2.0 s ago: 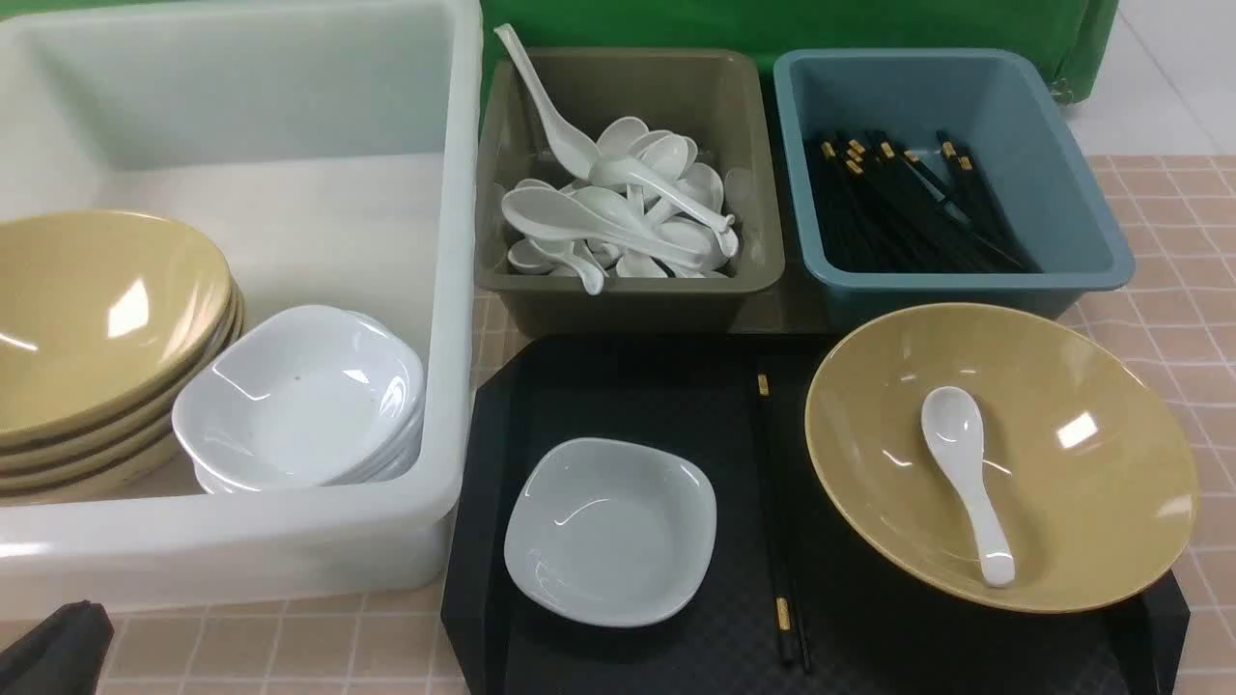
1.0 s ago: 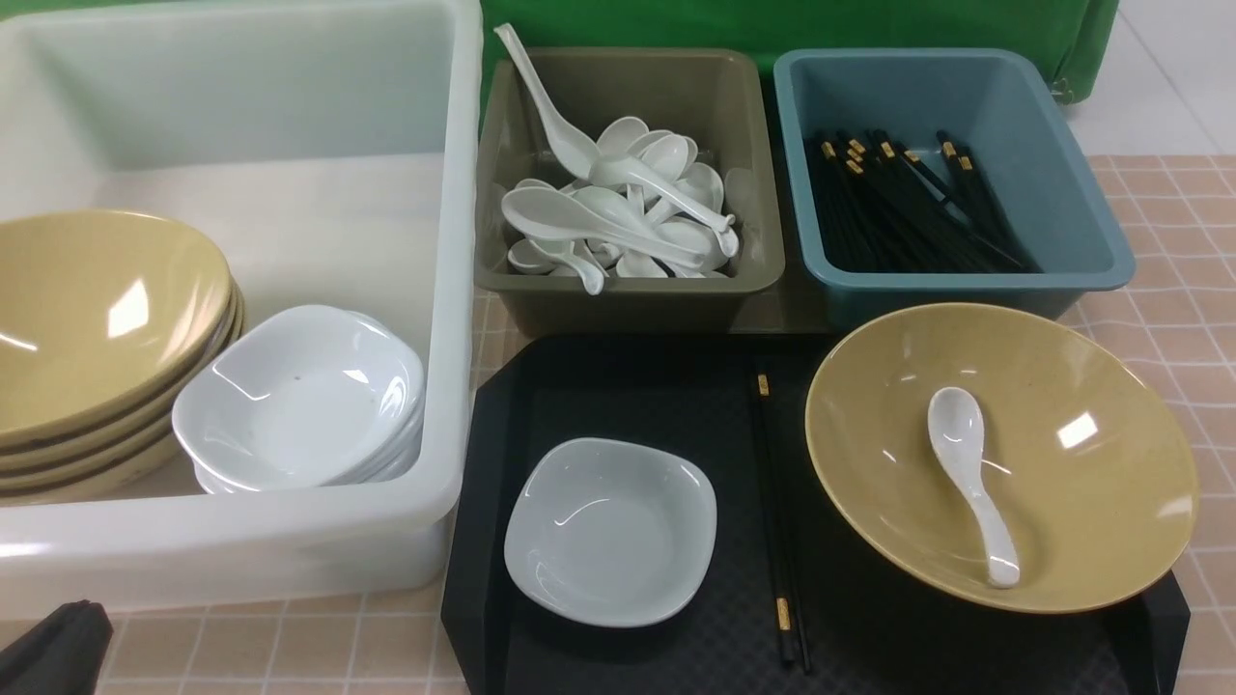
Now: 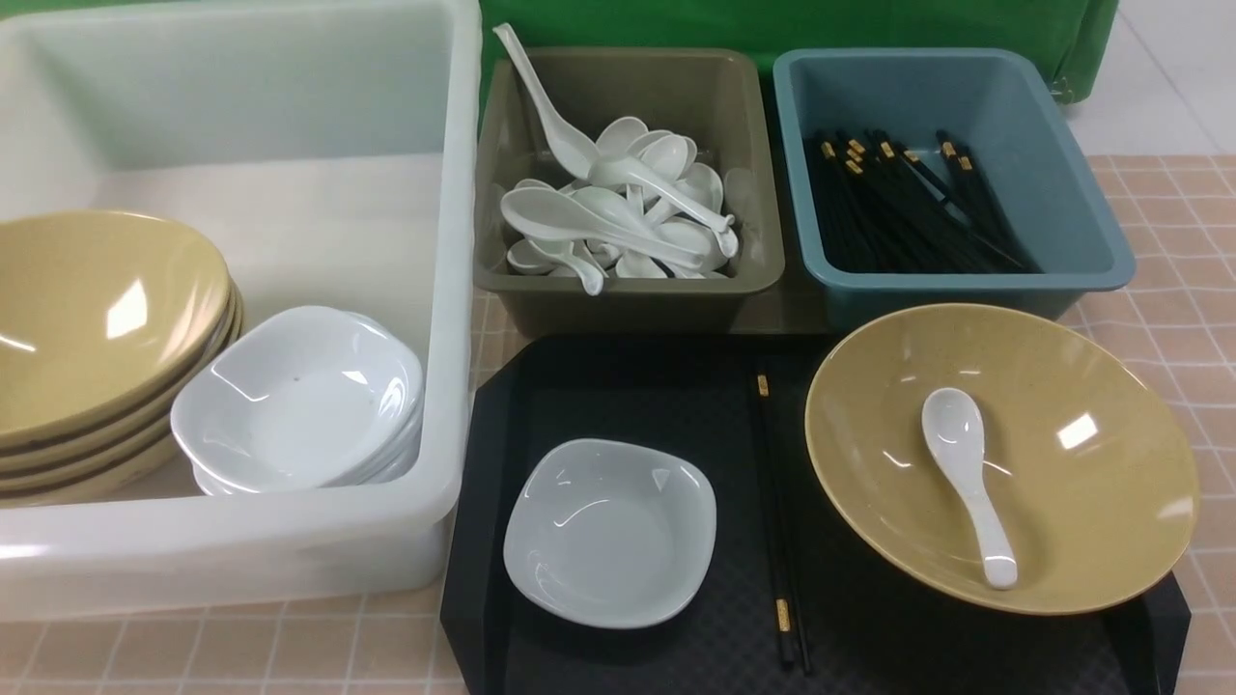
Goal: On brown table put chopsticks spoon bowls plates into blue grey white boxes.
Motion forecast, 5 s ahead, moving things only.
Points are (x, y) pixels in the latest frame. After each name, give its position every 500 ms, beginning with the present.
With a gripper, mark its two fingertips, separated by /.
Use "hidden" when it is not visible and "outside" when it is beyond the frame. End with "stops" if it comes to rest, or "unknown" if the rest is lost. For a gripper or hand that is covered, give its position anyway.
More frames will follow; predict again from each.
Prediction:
white soup spoon: (966, 477) (966, 477) (966, 477) (966, 477) (966, 477) (958, 471) (808, 361) (624, 226) hidden hidden hidden
robot's left gripper: outside outside (340, 136)/(341, 136) (799, 350)/(801, 351) (795, 297)/(797, 298) (339, 354)/(345, 358) outside (205, 529)/(210, 531) (668, 431)/(672, 434) (800, 372)/(851, 400) (823, 421)/(869, 432)
robot's right gripper: outside outside outside (1211, 457)/(1217, 454) (1021, 483)/(1072, 466) (959, 506)/(983, 503) (797, 253)/(818, 239) (705, 72)/(755, 40) outside (1231, 589)/(1234, 584) (1172, 579)/(1177, 574)

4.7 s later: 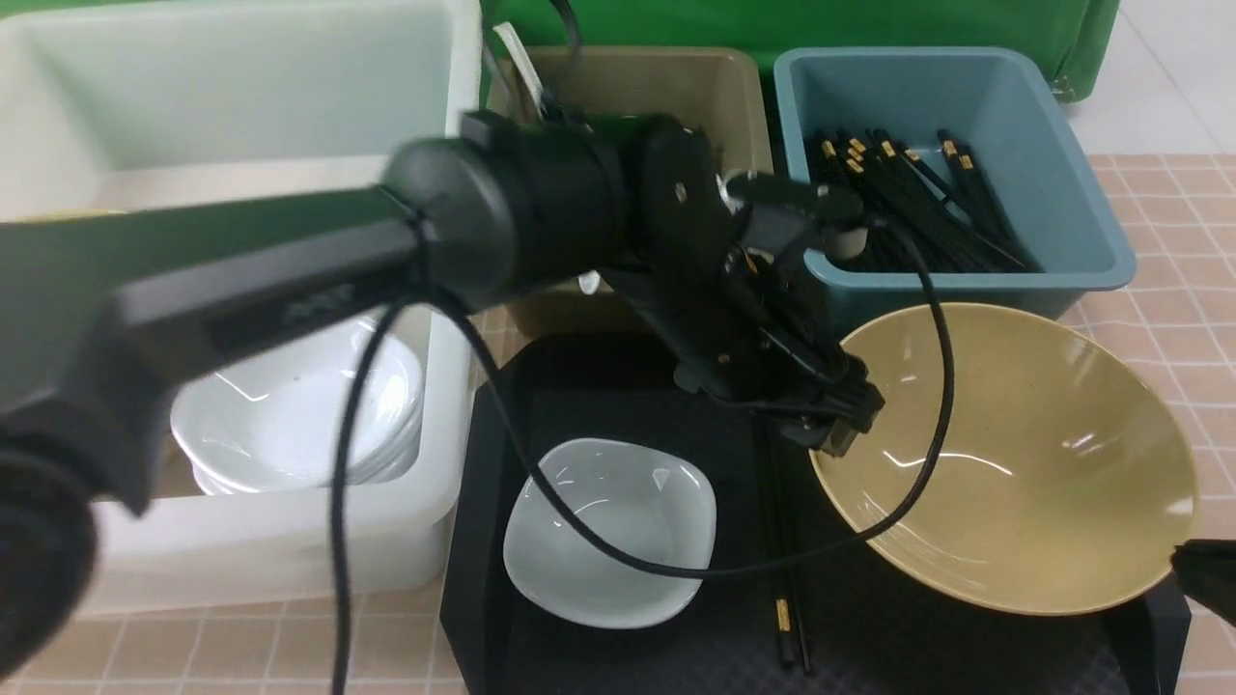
large tan bowl: (1002, 458) (1012, 477) (835, 436) (378, 306) (100, 241) (89, 273) (77, 305) stops
small white dish: (610, 531) (610, 531) (610, 531) (610, 531) (610, 531) (610, 531) (610, 531) (610, 531) (610, 531) (676, 554) (682, 558)
robot's left gripper: (782, 410)/(844, 439) (854, 419)/(862, 421) (799, 193)/(801, 193) outside outside outside (266, 285)/(294, 280) (690, 559)/(697, 564) (695, 516)/(696, 516) (743, 542)/(744, 543) (655, 466)/(696, 495)
robot's right gripper: (1188, 571)/(1194, 566) (1171, 577)/(1177, 572) (1170, 572)/(1177, 566) (1168, 558)/(1175, 552) (1166, 546)/(1173, 540) (1155, 560)/(1163, 553) (1150, 541)/(1162, 533) (1149, 556)/(1163, 547) (1150, 577)/(1163, 568) (1148, 562)/(1162, 553) (1148, 562)/(1163, 552)

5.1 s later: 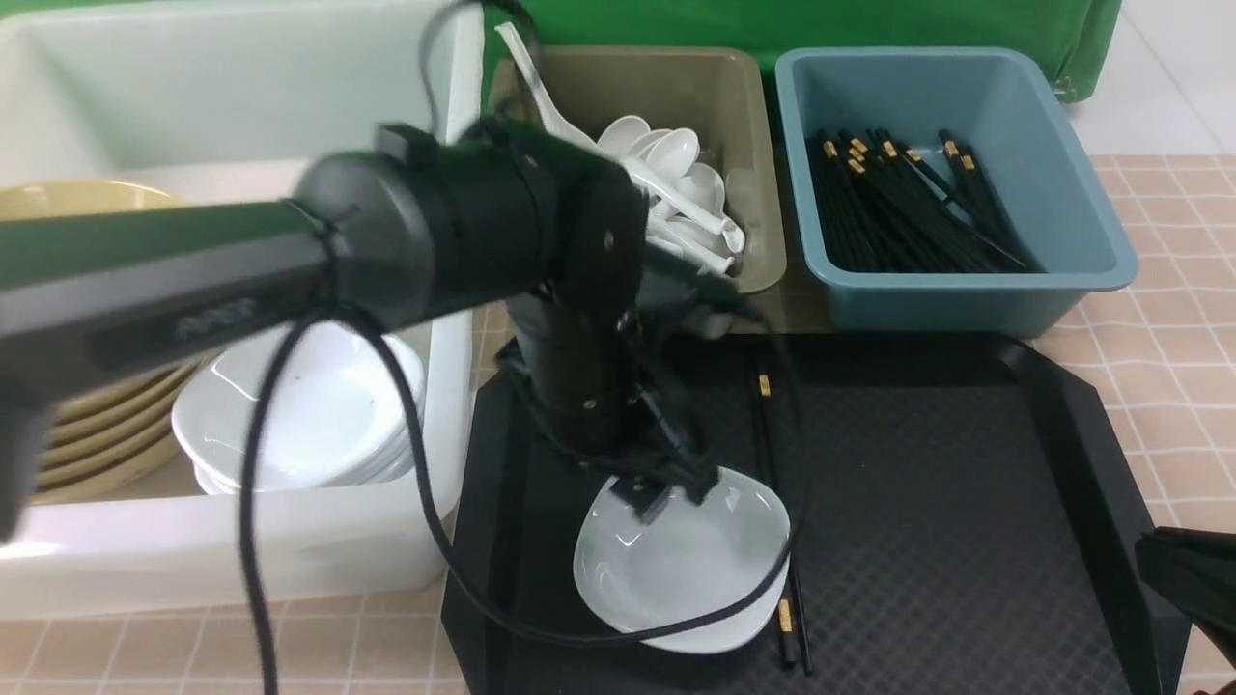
small white dish: (682, 558) (688, 564) (626, 301) (458, 345) (290, 388) (299, 394) stops
black chopstick with gold band: (771, 517) (771, 517) (771, 517) (771, 517) (771, 517) (771, 517) (771, 517) (771, 517) (769, 525) (764, 543) (757, 559)
black chopstick with gold band: (784, 517) (784, 517) (784, 517) (784, 517) (784, 517) (784, 517) (784, 517) (784, 517) (789, 507) (799, 491) (808, 488)
robot's left gripper: (606, 469)/(658, 505) (617, 517)/(633, 527) (545, 254)/(546, 254) (199, 317)/(205, 317) (78, 240)/(170, 240) (144, 263)/(145, 263) (26, 500)/(27, 500) (36, 526)/(37, 526) stops
robot's right gripper: (1148, 562)/(1163, 552) (1148, 562)/(1163, 552) (1147, 559)/(1162, 548) (1144, 548)/(1160, 538) (1136, 559)/(1154, 547) (1157, 641)/(1175, 627) (1026, 537)/(1051, 526) (788, 538)/(854, 498) (770, 564)/(796, 547) (814, 562)/(818, 558) (782, 534)/(792, 527)

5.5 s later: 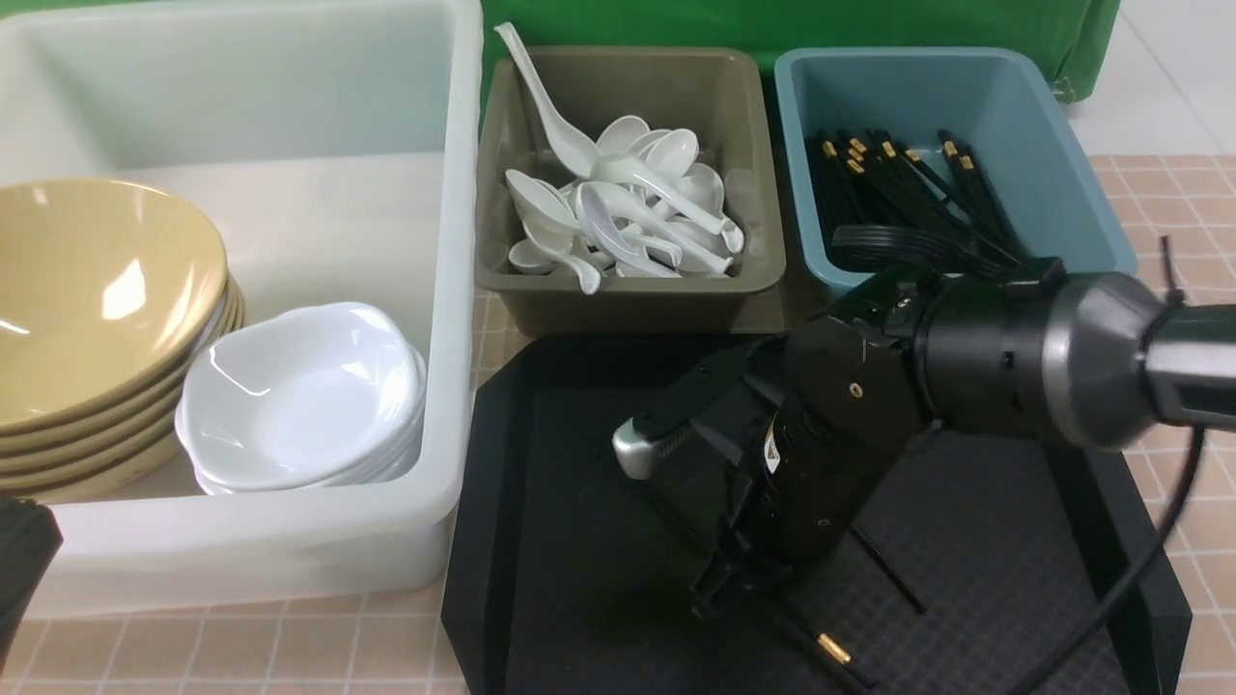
black chopstick with gold band: (749, 575) (795, 445) (862, 309) (915, 201) stops
black chopstick with gold band: (817, 485) (817, 485) (817, 485) (819, 485) (828, 486) (836, 486) (836, 499) (892, 275) (916, 137) (910, 168) (921, 187)
robot's right gripper: (754, 584)/(763, 575) (791, 154)/(801, 146) (892, 188)/(938, 176) (816, 506)/(856, 479) (794, 486)/(798, 483) (901, 287)/(913, 281) (811, 472)/(834, 459) (814, 280)/(822, 274) (884, 84)/(929, 72) outside (1214, 538)/(1221, 534)

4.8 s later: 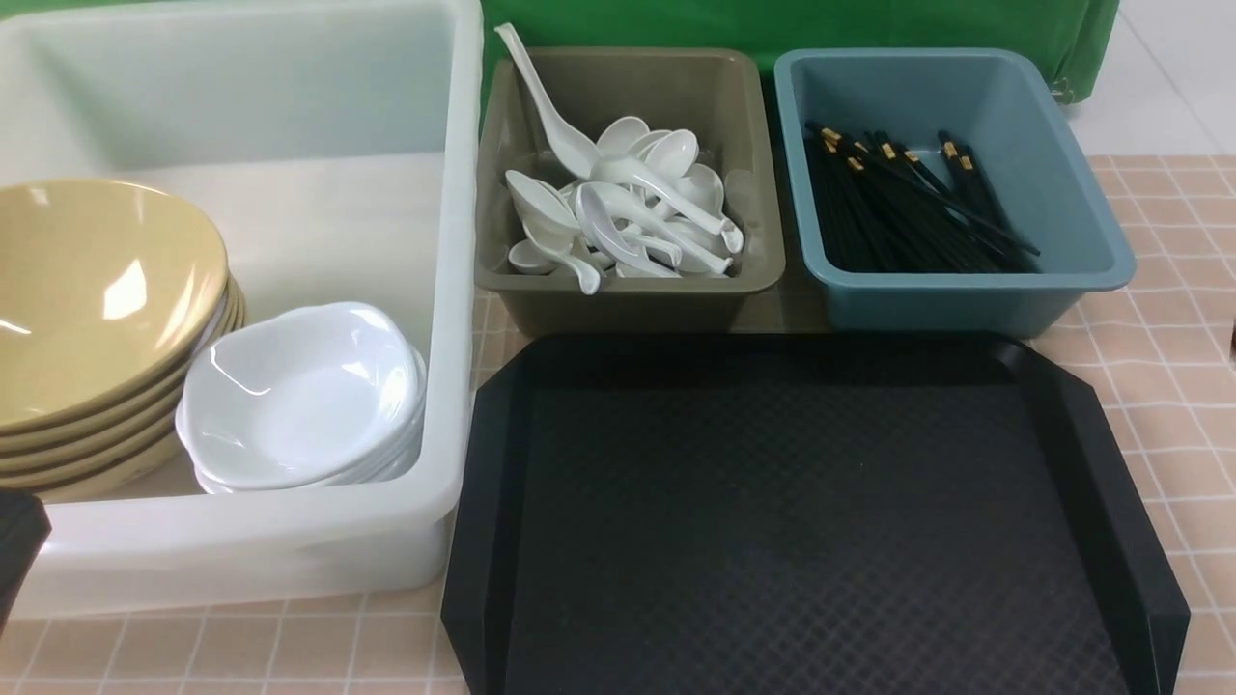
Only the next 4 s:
robot's left gripper: (28, 509)/(30, 509) (29, 510)/(30, 510) (29, 510)/(31, 511) (29, 510)/(31, 511) (36, 544)/(37, 544) (90, 622)/(91, 622) stops
robot's right gripper: (1232, 340)/outside (1187, 654)/(1193, 649) outside stops

